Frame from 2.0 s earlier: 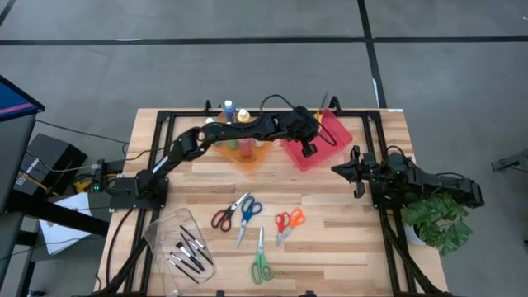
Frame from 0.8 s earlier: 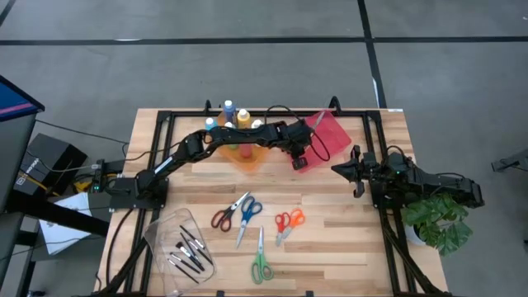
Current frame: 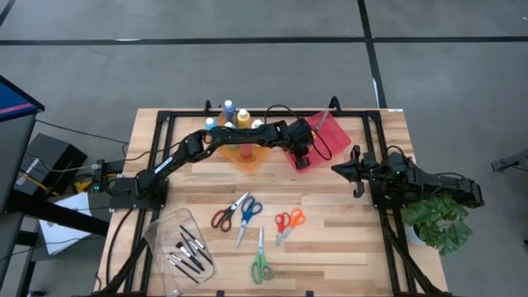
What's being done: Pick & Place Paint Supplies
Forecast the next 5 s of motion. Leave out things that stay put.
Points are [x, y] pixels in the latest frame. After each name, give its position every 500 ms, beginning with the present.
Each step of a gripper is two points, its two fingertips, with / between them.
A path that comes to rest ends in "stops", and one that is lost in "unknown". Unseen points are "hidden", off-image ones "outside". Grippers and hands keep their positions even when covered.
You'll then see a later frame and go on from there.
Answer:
yellow-handled scissors: [316, 130] [317, 134] [311, 145] stops
robot's left gripper: [307, 151]/[308, 152] [307, 151]/[308, 153] [309, 149]/[310, 153] [304, 111]/[304, 112] [212, 100]/[212, 100] [194, 123]/[194, 123] [197, 135]/[197, 135] [199, 154]/[199, 154] [193, 172]/[193, 172] [205, 168]/[205, 168] [206, 167]/[206, 167]
robot's right gripper: [332, 167]/[332, 167] [332, 167]/[332, 167] [332, 167]/[332, 167] [331, 167]/[331, 167] [332, 167]/[332, 167] [332, 166]/[332, 166] [333, 164]/[333, 164] [334, 160]/[334, 160] [336, 156]/[336, 153] [339, 150]/[340, 144] [297, 154]/[300, 144]

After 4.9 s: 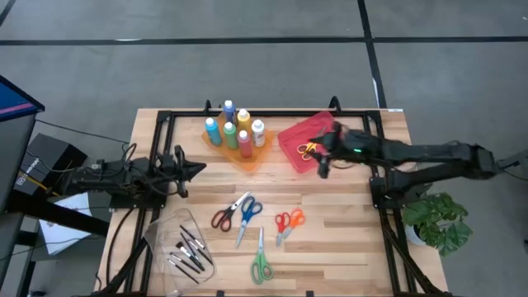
robot's right gripper: [305, 151]/[308, 141] [271, 173]/[270, 163] [251, 200]/[247, 192] [248, 207]/[244, 202] [250, 207]/[247, 202] [256, 202]/[255, 200] stops

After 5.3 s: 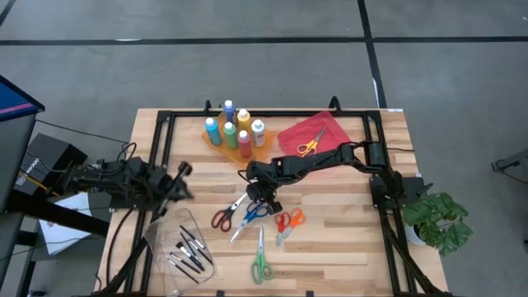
blue-handled scissors: [249, 217] [250, 218] [251, 218] [251, 219] [251, 219] [251, 217] [260, 201] [283, 157] [297, 139] [305, 138] [312, 136]
robot's left gripper: [195, 196]/[195, 196] [182, 214]/[182, 214] [195, 198]/[195, 198] [198, 191]/[198, 191] [209, 179]/[209, 179] [208, 173]/[208, 173] stops
robot's right gripper: [254, 202]/[254, 202] [255, 204]/[254, 203] [255, 204]/[254, 203] [255, 204]/[255, 204] [255, 204]/[255, 204] [255, 202]/[254, 201] [265, 184]/[265, 183] [292, 138]/[292, 137] [321, 127]/[321, 126] [330, 129]/[330, 129] [328, 126]/[329, 126]

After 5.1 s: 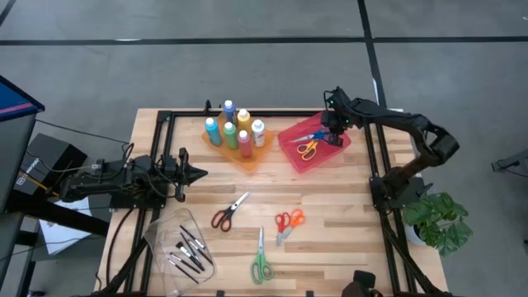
robot's right gripper: [329, 127]/[329, 127] [328, 131]/[328, 131] [328, 131]/[329, 130] [328, 133]/[329, 128] [323, 130]/[326, 121] [323, 119]/[327, 110] [321, 117]/[325, 105] [300, 131]/[302, 118] [278, 161]/[276, 144] [249, 189]/[244, 174] [231, 207]/[224, 193]

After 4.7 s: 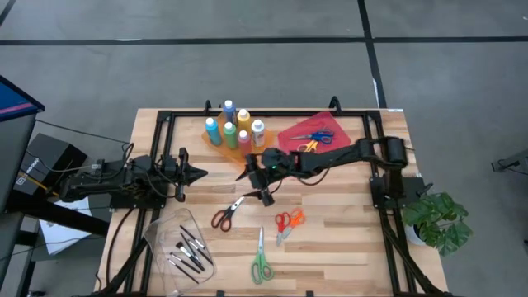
black-and-red-handled scissors: [229, 213] [229, 213] [229, 213] [231, 212] [235, 210] [238, 208] [240, 208] [240, 203] [246, 193] [286, 144] [300, 134]
robot's right gripper: [243, 196]/[237, 181] [225, 212]/[218, 199] [218, 222]/[211, 212] [217, 219]/[212, 211] [225, 213]/[222, 206] [231, 210]/[229, 205] [231, 207]/[230, 207] [228, 204]/[228, 204] [233, 194]/[233, 193] [269, 140]/[268, 139] [292, 121]/[292, 120]

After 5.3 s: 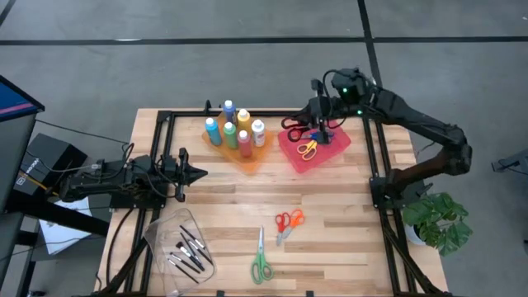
black-and-red-handled scissors: [308, 128] [309, 140] [309, 147] stops
robot's right gripper: [292, 119]/[292, 118] [298, 132]/[298, 131] [294, 140]/[294, 139] [298, 135]/[298, 135] [299, 135]/[300, 135] [300, 134]/[300, 133] [299, 136]/[300, 134] [295, 134]/[298, 127] [291, 153]/[291, 142] [291, 208]/[288, 198] [288, 214]/[286, 206]

